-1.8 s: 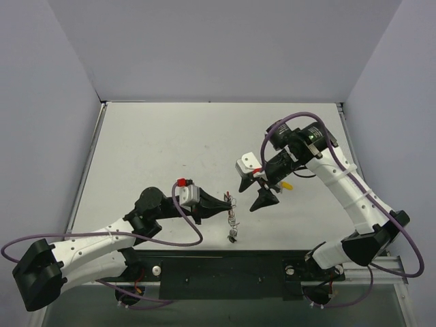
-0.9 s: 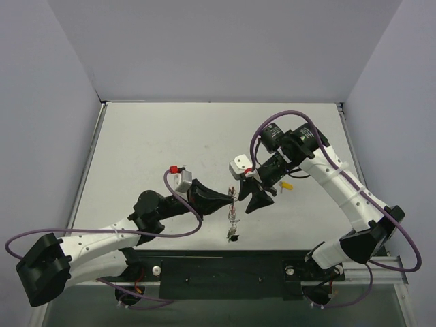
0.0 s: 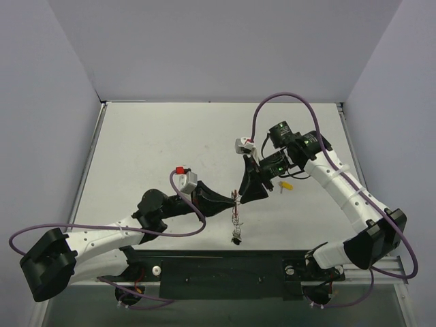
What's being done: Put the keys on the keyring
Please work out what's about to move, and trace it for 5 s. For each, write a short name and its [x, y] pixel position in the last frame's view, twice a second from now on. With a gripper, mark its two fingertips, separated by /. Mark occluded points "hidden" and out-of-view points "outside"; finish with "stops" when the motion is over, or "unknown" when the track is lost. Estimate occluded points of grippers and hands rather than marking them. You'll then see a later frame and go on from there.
red keyring with chain and keys: [236, 215] [236, 215] [235, 213] [230, 223] [234, 219] [237, 212] [235, 206] [235, 201] stops
robot's left gripper: [235, 202]/[235, 202] [235, 203]/[235, 203] [235, 203]/[235, 203] [231, 211]/[231, 211] [234, 209]/[234, 209] [236, 203]/[236, 203] [234, 190]/[234, 190] [232, 185]/[232, 185] stops
robot's right gripper: [240, 202]/[239, 194] [244, 202]/[242, 191] [247, 207]/[244, 196] [253, 211]/[247, 198] [255, 216]/[248, 204] [257, 213]/[251, 202] [254, 205]/[250, 193] [241, 192]/[240, 184] [234, 184]/[235, 179] stops

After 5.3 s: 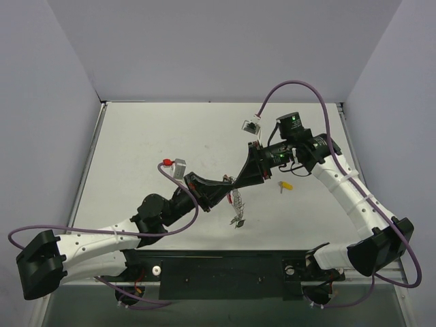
red keyring with chain and keys: [236, 200] [236, 202] [237, 204] [242, 205] [252, 209] [252, 209] [253, 211] [254, 213] [247, 214] [240, 218] [241, 221]
robot's left gripper: [233, 184]/[233, 184] [233, 184]/[233, 184] [233, 185]/[233, 185] [223, 185]/[229, 192] [228, 192]/[232, 203] [245, 201]/[248, 211] [246, 198]/[250, 207] [250, 198]/[252, 203] [251, 201]/[251, 201] [243, 211]/[243, 211] [244, 214]/[244, 214]
robot's right gripper: [235, 186]/[235, 183] [235, 186]/[235, 184] [235, 186]/[235, 185] [242, 189]/[242, 187] [253, 197]/[253, 195] [253, 200]/[252, 198] [253, 201]/[252, 198] [253, 201]/[252, 199] [253, 202]/[252, 200] [264, 207]/[261, 192] [267, 211]/[265, 196]

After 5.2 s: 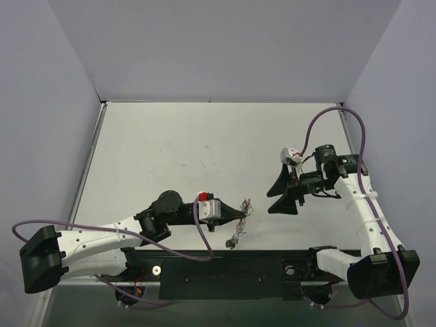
red keyring with chain and keys: [242, 221] [243, 222] [243, 220] [244, 221] [246, 223] [247, 224] [249, 220] [251, 203] [254, 203] [255, 201] [255, 198]
robot's left gripper: [246, 215]/[246, 215] [246, 214]/[246, 214] [243, 205]/[243, 205] [242, 216]/[242, 216] [242, 221]/[242, 221] [247, 222]/[247, 222] [246, 203]/[246, 203] [254, 202]/[254, 202] [254, 194]/[254, 194] stops
robot's right gripper: [268, 210]/[267, 195] [268, 212]/[267, 196] [270, 212]/[267, 195] [271, 204]/[266, 184] [273, 208]/[269, 189] [274, 208]/[271, 188] [278, 200]/[276, 178] [267, 197]/[264, 188] [264, 205]/[262, 198] [263, 201]/[260, 194] [262, 201]/[260, 193]

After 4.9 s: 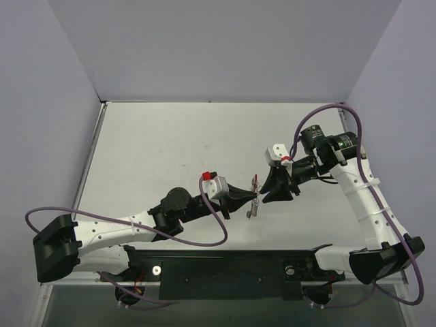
red keyring with chain and keys: [255, 197] [256, 202] [256, 207] [257, 210] [257, 213] [256, 215] [256, 215] [258, 213] [257, 211] [255, 210] [253, 209]
robot's left gripper: [256, 194]/[256, 194] [258, 195]/[258, 195] [259, 196]/[259, 196] [242, 192]/[246, 201] [248, 192]/[253, 207] [255, 194]/[257, 202] [260, 198]/[260, 201] [261, 199]/[261, 202] [260, 200]/[260, 200] [254, 201]/[254, 201] [254, 197]/[254, 197]
robot's right gripper: [262, 201]/[260, 193] [261, 199]/[259, 193] [260, 197]/[260, 195] [261, 199]/[261, 197] [261, 198]/[261, 196] [262, 201]/[262, 199] [262, 202]/[262, 200] [263, 203]/[263, 201] [263, 203]/[262, 200] [267, 212]/[262, 196] [261, 204]/[258, 197]

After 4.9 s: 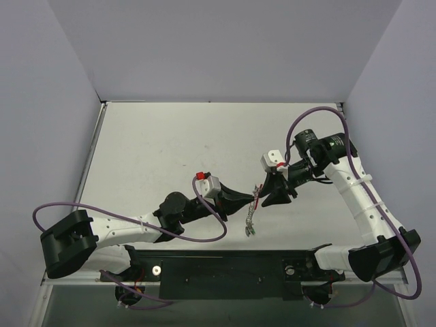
robot's left gripper: [254, 197]/[254, 197] [254, 197]/[254, 197] [255, 196]/[255, 196] [241, 189]/[247, 204] [250, 193]/[253, 204] [256, 199]/[258, 205] [259, 200]/[260, 204] [260, 201]/[260, 201] [259, 201]/[259, 201] [260, 201]/[260, 203] [255, 203]/[255, 203]

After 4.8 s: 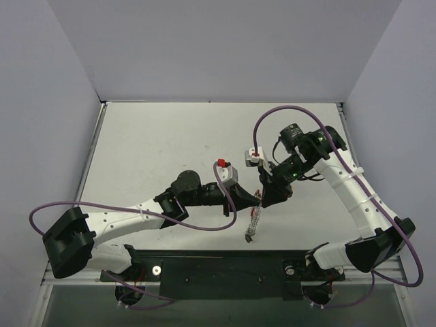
red keyring with chain and keys: [255, 213] [241, 205] [241, 203] [242, 204] [241, 201] [241, 209] [233, 214] [234, 217] [238, 219] [226, 206] [219, 209]
robot's left gripper: [259, 202]/[259, 202] [243, 193]/[243, 193] [243, 185]/[243, 185] [244, 189]/[244, 189] [243, 188]/[243, 188] [242, 192]/[242, 192] [232, 200]/[232, 200] [235, 210]/[235, 210] [239, 206]/[239, 206] [229, 192]/[229, 192] [217, 198]/[217, 198]
robot's right gripper: [263, 206]/[262, 203] [262, 194]/[260, 182] [255, 188]/[255, 184] [254, 191]/[253, 188] [248, 193]/[247, 188] [249, 191]/[248, 185] [273, 184]/[274, 177] [274, 193]/[274, 187] [275, 194]/[275, 187] [288, 188]/[299, 183] [283, 186]/[291, 177]

